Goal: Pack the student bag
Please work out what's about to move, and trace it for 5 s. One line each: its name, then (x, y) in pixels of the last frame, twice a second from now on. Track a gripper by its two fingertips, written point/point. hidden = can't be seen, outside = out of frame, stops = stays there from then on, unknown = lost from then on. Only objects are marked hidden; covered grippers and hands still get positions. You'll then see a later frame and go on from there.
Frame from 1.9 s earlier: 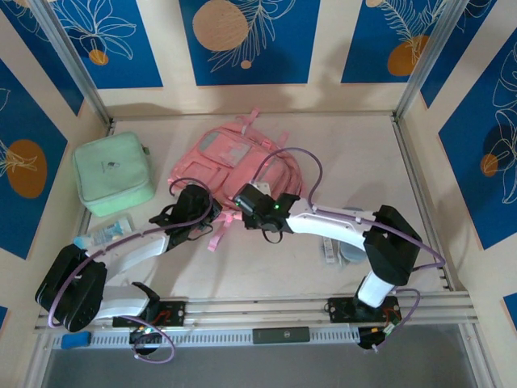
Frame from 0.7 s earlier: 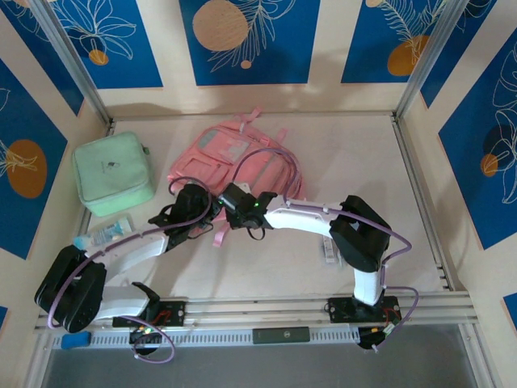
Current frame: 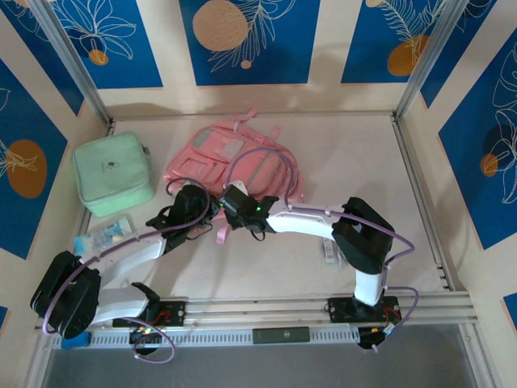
pink backpack: (230, 171) (230, 172) (229, 172) (243, 170) (257, 173) (260, 174) (258, 176) (254, 179) (254, 180) (254, 180) (245, 180)
robot's left gripper: (218, 202)/(218, 201) (214, 203)/(214, 203) (209, 199)/(210, 199) (218, 182)/(218, 181) (219, 207)/(228, 198) (228, 214)/(231, 209) (229, 210)/(229, 210) (207, 199)/(210, 196) (225, 227)/(234, 213) (225, 221)/(226, 221) (200, 211)/(201, 210)
robot's right gripper: (239, 210)/(241, 209) (254, 218)/(255, 217) (262, 222)/(262, 222) (253, 226)/(253, 225) (248, 227)/(248, 227) (247, 229)/(247, 229) (250, 230)/(250, 230) (258, 231)/(259, 231) (255, 231)/(256, 231) (253, 234)/(253, 234) (272, 230)/(272, 230)

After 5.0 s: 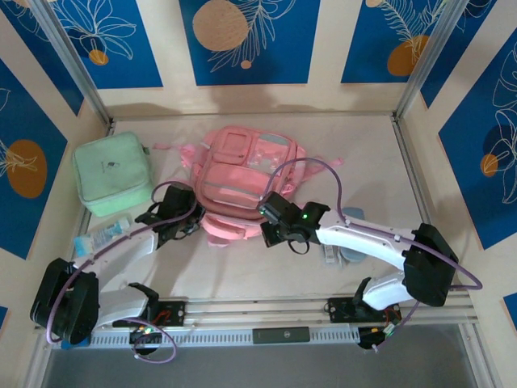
robot's left gripper: (200, 211)/(201, 210) (208, 221)/(218, 209) (238, 234)/(246, 221) (228, 225)/(229, 225) (205, 224)/(205, 223) (201, 225)/(207, 218) (213, 214)/(224, 206) (227, 205)/(239, 199) (218, 210)/(230, 204) (210, 220)/(221, 213) (210, 213)/(220, 207)
robot's right gripper: (272, 230)/(272, 230) (265, 231)/(265, 231) (264, 233)/(264, 233) (269, 230)/(269, 230) (291, 213)/(291, 213) (282, 218)/(288, 217) (277, 189)/(294, 191) (273, 181)/(291, 188) (265, 183)/(282, 191) (268, 185)/(274, 187) (275, 186)/(275, 186)

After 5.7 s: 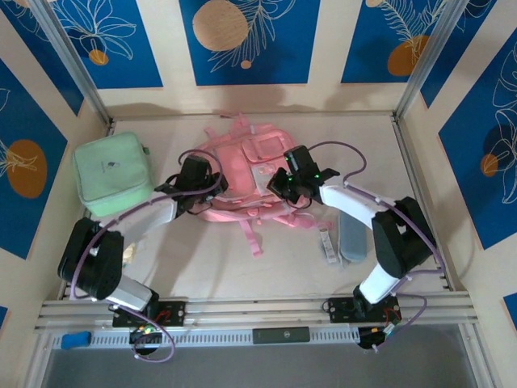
blue pencil case: (352, 234) (358, 237) stops
robot's left gripper: (212, 189)/(224, 183) (227, 211)/(237, 206) (215, 197)/(222, 194) (224, 201)/(232, 196) (221, 216)/(228, 210) (217, 214)/(224, 208) (206, 203)/(217, 197) (245, 208)/(255, 204) (251, 201)/(261, 198) (256, 191)/(260, 190) (255, 192)/(256, 192)
robot's right gripper: (271, 189)/(271, 189) (268, 178)/(278, 179) (260, 193)/(273, 187) (260, 191)/(273, 183) (263, 194)/(273, 187) (263, 187)/(264, 187) (257, 181)/(257, 181) (257, 180)/(258, 180) (259, 179)/(259, 179) (264, 173)/(264, 173) (263, 173)/(264, 173)

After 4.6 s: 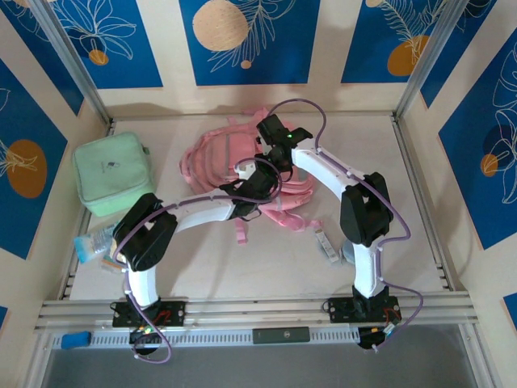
pink backpack: (246, 169) (246, 170) (244, 175) (242, 177) (238, 178) (231, 181) (224, 183) (222, 183) (221, 183) (231, 181) (232, 181)
robot's left gripper: (256, 190)/(258, 190) (253, 194)/(254, 194) (237, 202)/(237, 202) (239, 203)/(239, 203) (241, 206)/(242, 206) (248, 210)/(248, 210) (249, 214)/(251, 214) (250, 217)/(252, 217) (249, 211)/(250, 211) (235, 221)/(236, 221) (231, 220)/(232, 220)
robot's right gripper: (264, 173)/(264, 173) (262, 173)/(262, 173) (251, 179)/(255, 177) (268, 202)/(277, 203) (278, 195)/(282, 197) (277, 178)/(288, 182) (264, 193)/(274, 200) (263, 194)/(273, 200) (255, 195)/(263, 200) (273, 177)/(273, 177) (266, 178)/(277, 187)

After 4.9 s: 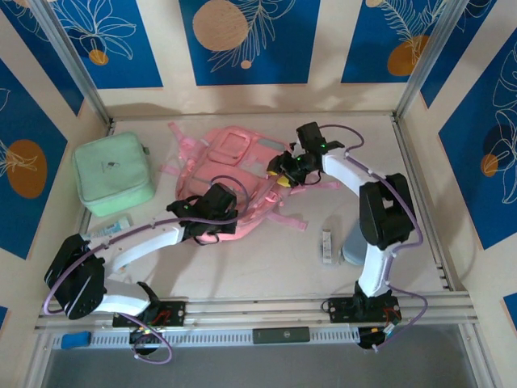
robot's left gripper: (230, 221)/(231, 221) (233, 220)/(234, 220) (228, 216)/(228, 216) (231, 217)/(231, 217) (232, 217)/(232, 217) (223, 220)/(224, 220) (224, 221)/(225, 221) (224, 221)/(225, 221) (205, 210)/(206, 210) (197, 201)/(198, 201) (191, 201)/(200, 199)
robot's right gripper: (269, 174)/(278, 181) (246, 198)/(257, 205) (262, 186)/(262, 187) (259, 191)/(270, 200) (250, 203)/(252, 205) (279, 177)/(279, 177) (255, 193)/(269, 204) (247, 197)/(252, 201) (259, 190)/(259, 190) (252, 196)/(252, 196) (246, 193)/(258, 200)

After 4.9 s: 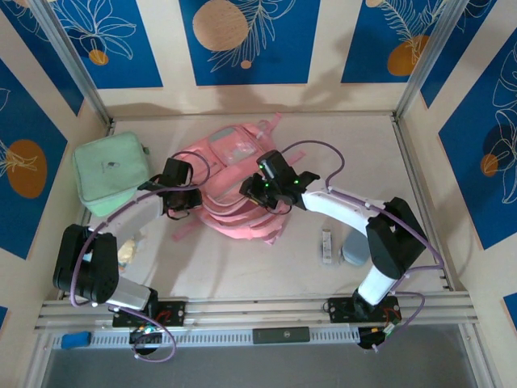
pink backpack: (229, 180) (229, 180) (229, 180) (229, 180) (229, 180) (229, 180) (229, 180) (229, 180) (227, 178) (236, 189) (237, 189)
blue pencil case: (362, 238) (362, 238) (362, 238) (356, 234) (351, 229) (350, 219) (345, 211) (339, 209) (331, 202) (279, 187) (256, 189)
robot's left gripper: (192, 200)/(197, 199) (201, 221)/(212, 219) (232, 233)/(245, 233) (240, 231)/(257, 232) (241, 227)/(259, 228) (233, 207)/(256, 215) (233, 191)/(254, 205) (245, 191)/(251, 196) (247, 186)/(247, 187) (238, 167)/(239, 168) (235, 160)/(236, 161)
robot's right gripper: (244, 192)/(252, 196) (292, 196)/(315, 208) (363, 219)/(383, 242) (338, 226)/(361, 245) (335, 229)/(357, 246) (340, 220)/(356, 233) (331, 213)/(347, 225) (328, 212)/(344, 223) (320, 207)/(338, 216) (273, 194)/(291, 199) (248, 185)/(270, 195)

